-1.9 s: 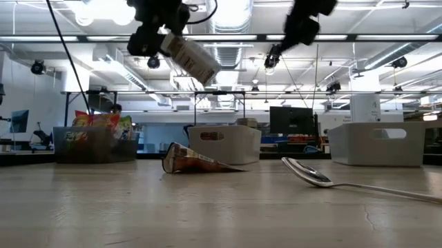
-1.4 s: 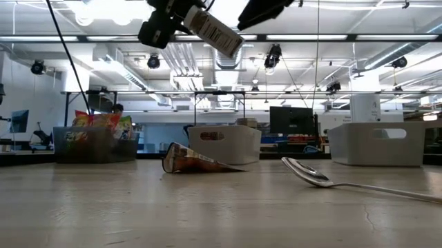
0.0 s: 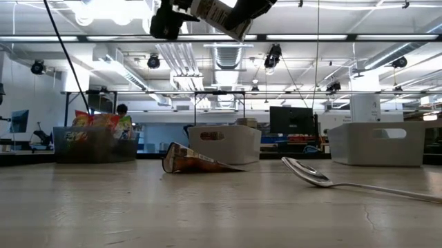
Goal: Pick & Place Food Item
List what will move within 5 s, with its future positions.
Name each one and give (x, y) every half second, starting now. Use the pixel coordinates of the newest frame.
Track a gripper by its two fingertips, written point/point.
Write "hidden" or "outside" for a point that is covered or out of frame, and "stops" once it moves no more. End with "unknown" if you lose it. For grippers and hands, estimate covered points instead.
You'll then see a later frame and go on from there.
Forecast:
white labeled bottle: (221, 16) (233, 1) hidden hidden (233, 0) (231, 2) stops
robot's left gripper: (197, 19)/outside outside outside outside outside outside outside outside outside outside outside
robot's right gripper: (229, 31)/(231, 33) outside/(232, 9) outside outside outside outside/(221, 8) outside/(220, 8) outside/(221, 7) stops

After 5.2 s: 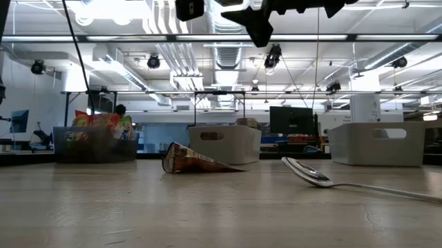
white labeled bottle: (227, 0) (219, 19) (219, 55) (218, 91) (218, 118) (217, 131) (217, 138) stops
robot's left gripper: outside (213, 24)/(217, 8) (212, 76)/(220, 67) (215, 98)/(222, 95) (215, 113)/(222, 111) (212, 127)/(219, 125) (210, 132)/(216, 130) (210, 132)/(217, 130) (211, 132)/(219, 129) (211, 123)/(219, 120) (201, 90)/(210, 81)
robot's right gripper: outside/(221, 14) (237, 7)/(236, 48) outside/(259, 36) outside/(266, 37) outside/(267, 39) outside/(268, 41) (273, 0)/(271, 43) (274, 1)/(271, 44) (275, 4)/(273, 46) (276, 7)/(273, 49) (274, 5)/(268, 44)

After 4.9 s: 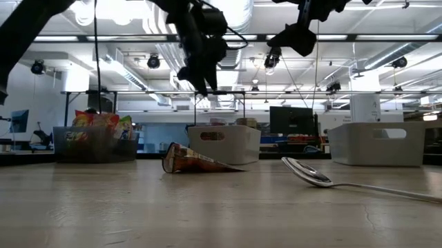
robot's left gripper: (205, 95)/(214, 89) (185, 70)/(194, 55) (170, 77)/(183, 55) (162, 115)/(180, 94) (164, 132)/(179, 115) (169, 139)/(191, 118) (165, 161)/(184, 143) (171, 170)/(188, 158) (175, 168)/(190, 162) (177, 168)/(184, 165) (171, 151)/(173, 146)
robot's right gripper: (274, 3)/(269, 44) (281, 10)/(266, 40) (275, 39)/(269, 72) (262, 44)/(262, 86) (259, 40)/(260, 83) (259, 40)/(260, 83) (259, 41)/(259, 83) (258, 40)/(259, 83) (257, 42)/(258, 84) (257, 42)/(258, 84) (262, 30)/(248, 66)

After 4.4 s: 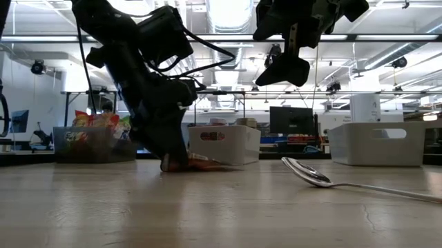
robot's left gripper: (176, 168)/(185, 165) (172, 163)/(174, 160) (195, 17)/(194, 6) outside outside outside outside outside outside outside outside
robot's right gripper: (257, 42)/(258, 84) (262, 38)/(252, 76) outside/(238, 13) outside outside outside outside outside outside outside outside

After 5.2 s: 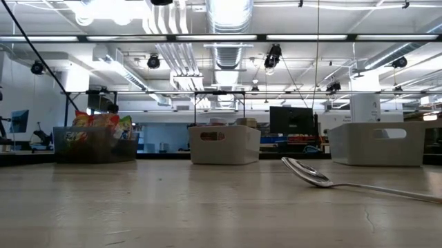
orange-brown food pouch: hidden hidden hidden (176, 156) (176, 156) (177, 156) (188, 84) (197, 30) hidden hidden hidden
robot's left gripper: outside outside (152, 58)/(166, 23) (151, 119)/(169, 98) (157, 152)/(172, 150) (159, 164)/(170, 165) (165, 138)/(166, 136) outside outside outside outside
robot's right gripper: outside outside outside outside/(214, 8) (215, 4)/(221, 25) (221, 9)/(227, 29) (228, 2)/(228, 25) outside outside outside outside

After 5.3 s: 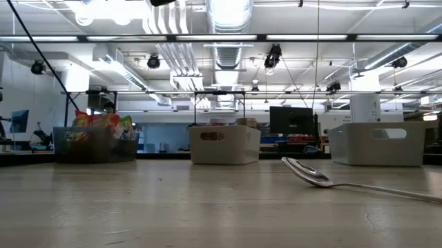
orange-brown food pouch: hidden hidden hidden hidden hidden hidden (240, 103) (240, 118) (240, 124) (240, 130) (240, 134)
robot's left gripper: outside outside outside outside (157, 1)/outside (153, 16)/outside (149, 22)/outside (140, 33)/outside stops
robot's right gripper: outside outside outside outside (231, 18)/(231, 18) (245, 73)/(245, 73) (241, 97)/(241, 97) (242, 114)/(242, 114) (242, 119)/(242, 119) (242, 126)/(242, 126) (243, 131)/(243, 131)

